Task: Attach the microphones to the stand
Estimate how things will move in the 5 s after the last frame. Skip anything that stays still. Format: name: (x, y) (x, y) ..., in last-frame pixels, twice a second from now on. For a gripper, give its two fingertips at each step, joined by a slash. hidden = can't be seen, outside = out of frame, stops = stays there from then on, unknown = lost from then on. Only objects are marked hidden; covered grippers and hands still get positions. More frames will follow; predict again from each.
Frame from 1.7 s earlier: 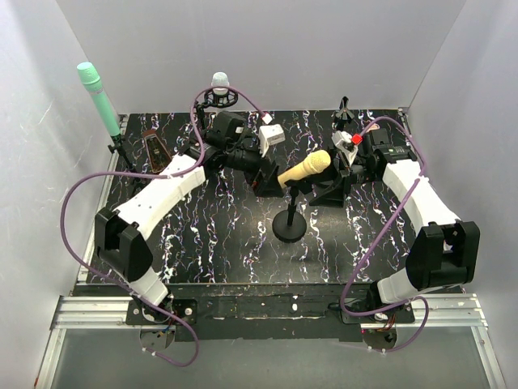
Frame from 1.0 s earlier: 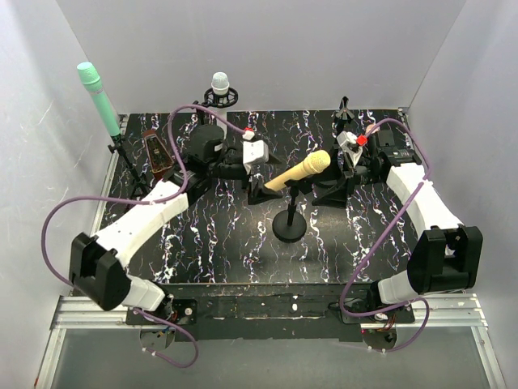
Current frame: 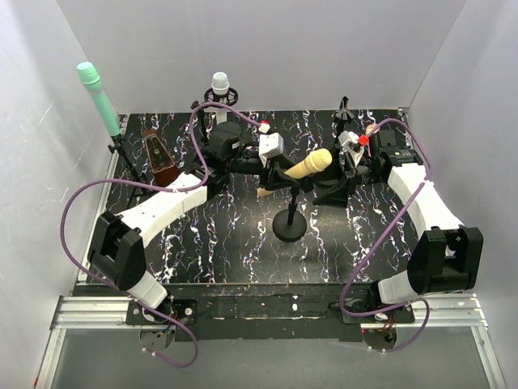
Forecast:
yellow microphone: (296, 173) (283, 151) (270, 129) (257, 112) (249, 113) stops
black round-base microphone stand: (291, 211) (278, 191) (265, 170) (254, 152) stops
robot's left gripper: (300, 172)/(300, 182) (281, 145)/(286, 154) (262, 114)/(270, 121) (257, 106)/(266, 112) (247, 102)/(267, 115) (227, 96)/(255, 112) (209, 156)/(235, 172) (214, 186)/(236, 202) stops
robot's right gripper: (313, 201)/(308, 180) (314, 201)/(309, 181) (314, 201)/(310, 181) (315, 201)/(311, 180) (315, 201)/(311, 180) (318, 203)/(316, 181) (332, 216)/(339, 190) (358, 183)/(380, 175) (352, 173)/(372, 162) (335, 157)/(348, 140) (330, 143)/(339, 131)

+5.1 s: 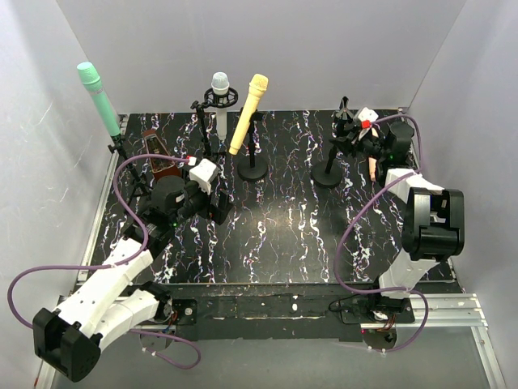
black round-base microphone stand: (333, 151) (325, 155) (287, 188) (277, 197) (277, 196) (277, 196) (277, 196) (275, 197) (269, 210) (273, 218) (273, 218)
robot's left gripper: (212, 187)/(235, 203) (212, 187)/(235, 203) (212, 188)/(235, 204) (217, 188)/(238, 205) (245, 197)/(260, 215) (265, 196)/(283, 209) (273, 180)/(289, 188) (285, 183)/(286, 183) (283, 201)/(283, 202) (290, 210)/(290, 211) (291, 209)/(291, 211)
robot's right gripper: (330, 138)/(335, 131) (320, 142)/(322, 140) (271, 181)/(271, 178) (273, 195)/(275, 183) (302, 200)/(312, 178) (324, 196)/(335, 179) (325, 198)/(336, 182) stops

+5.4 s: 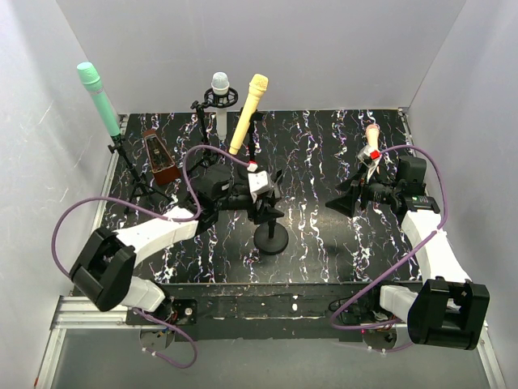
black round-base microphone stand: (271, 220) (271, 220) (271, 220) (271, 220) (271, 220) (272, 219) (274, 215) (274, 208) stops
robot's left gripper: (283, 200)/(285, 214) (259, 189)/(270, 217) (237, 199)/(254, 222) (224, 180)/(248, 192) (252, 154)/(278, 162) (284, 174)/(298, 182) (292, 177)/(295, 180) (289, 168)/(293, 173) (281, 155)/(299, 179) (248, 138)/(272, 164) (204, 166)/(234, 182)
robot's right gripper: (326, 203)/(336, 187) (326, 203)/(336, 188) (326, 203)/(336, 188) (327, 202)/(337, 187) (328, 202)/(338, 186) (328, 202)/(338, 186) (329, 202)/(339, 186) (329, 202)/(340, 186) (330, 202)/(341, 187) (333, 201)/(343, 186) (338, 199)/(350, 185)

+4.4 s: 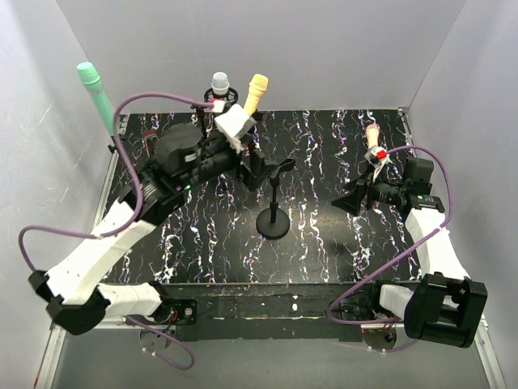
pink microphone: (373, 150) (373, 150) (373, 150) (373, 150) (373, 150) (373, 150) (375, 151) (369, 184) (365, 203) (363, 204) (367, 203)
robot's left gripper: (254, 138)/(278, 163) (211, 160)/(240, 178) (193, 192)/(222, 205) (196, 197)/(224, 211) stops
robot's right gripper: (332, 201)/(343, 186) (337, 199)/(349, 185) (342, 196)/(356, 184) (359, 176)/(379, 171) (369, 169)/(393, 169) (370, 163)/(387, 163) (372, 164)/(382, 164) (369, 198)/(378, 198) (365, 220)/(374, 219) (363, 222)/(379, 219) (372, 220)/(376, 219)

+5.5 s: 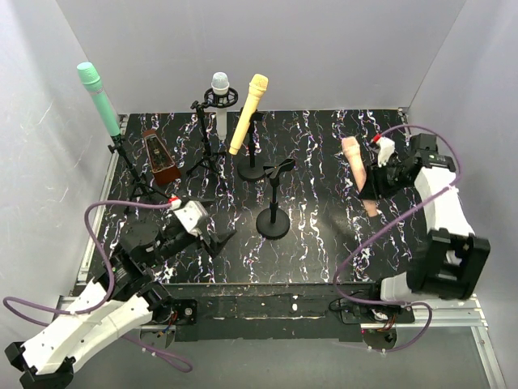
pink microphone: (359, 173) (324, 161) (311, 160) (308, 149) (302, 147) (289, 156) stops
robot's left gripper: (219, 202)/(239, 229) (265, 178)/(276, 211) (268, 156)/(282, 188) (268, 154)/(281, 181) (277, 169)/(279, 174) (277, 169)/(280, 177) (276, 167)/(282, 180) (267, 153)/(281, 182) (240, 183)/(256, 210) (259, 190)/(274, 213) (281, 185)/(283, 190)
robot's right gripper: (359, 196)/(366, 193) (327, 188)/(328, 179) (315, 182)/(314, 172) (311, 172)/(311, 161) (306, 170)/(305, 160) (294, 180)/(292, 170) (290, 183)/(288, 173) (296, 194)/(295, 172) (317, 200)/(324, 176) (319, 226)/(324, 203) (321, 227)/(324, 204)

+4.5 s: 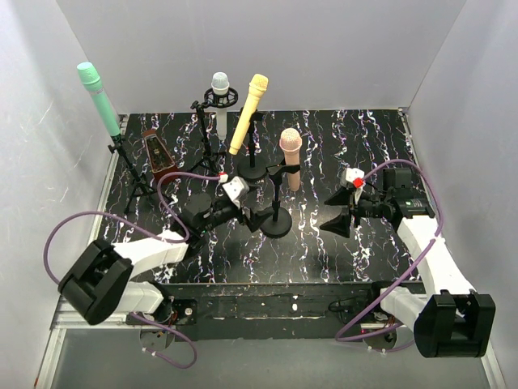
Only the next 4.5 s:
black round-base microphone stand: (276, 206) (276, 204) (260, 193) (238, 179) stops
pink microphone: (291, 156) (291, 152) (276, 145) (249, 129) (240, 128) stops
robot's left gripper: (260, 188)/(275, 211) (281, 186)/(283, 189) (255, 168)/(256, 169) (243, 163)/(243, 164) (239, 162)/(246, 168) (217, 152)/(240, 171) (181, 171)/(208, 176) (179, 188)/(206, 192) stops
robot's right gripper: (320, 226)/(324, 203) (321, 227)/(325, 204) (322, 227)/(326, 204) (322, 228)/(326, 205) (323, 228)/(326, 205) (328, 223)/(335, 201) (356, 192)/(383, 184) (368, 195)/(396, 200) (375, 194)/(403, 201) (376, 192)/(404, 198)

